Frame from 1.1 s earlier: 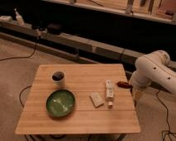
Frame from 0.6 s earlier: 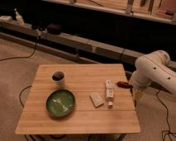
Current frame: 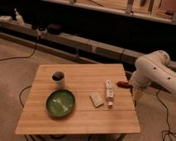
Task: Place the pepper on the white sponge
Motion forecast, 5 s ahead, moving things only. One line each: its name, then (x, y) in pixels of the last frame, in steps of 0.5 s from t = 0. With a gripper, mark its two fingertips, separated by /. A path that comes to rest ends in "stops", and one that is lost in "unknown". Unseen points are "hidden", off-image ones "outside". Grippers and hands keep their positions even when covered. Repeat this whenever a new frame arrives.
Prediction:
dark red pepper: (125, 85) (125, 85) (125, 85) (125, 85) (125, 85) (125, 85) (125, 85) (125, 85) (124, 86) (116, 83) (101, 83)
robot's right gripper: (134, 101)/(130, 85) (134, 101)/(130, 85) (137, 92)/(134, 76) (138, 87)/(135, 73) (133, 88)/(130, 74) (130, 87)/(128, 74) (126, 91)/(124, 79) (125, 91)/(123, 80) (124, 90)/(123, 87) (117, 84)/(117, 84) (100, 85)/(99, 84)

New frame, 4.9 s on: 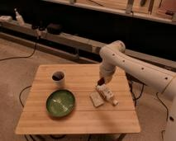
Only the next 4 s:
dark red pepper: (103, 80) (98, 92) (103, 96) (99, 97) (96, 100) (98, 99) (98, 98) stops
robot's right gripper: (104, 83)/(103, 82) (98, 95)/(97, 94) (103, 96)/(102, 96) (100, 97)/(99, 96) (97, 101)/(96, 101) (100, 100)/(96, 99) (106, 102)/(92, 96) (105, 102)/(89, 95) (106, 99)/(90, 90)

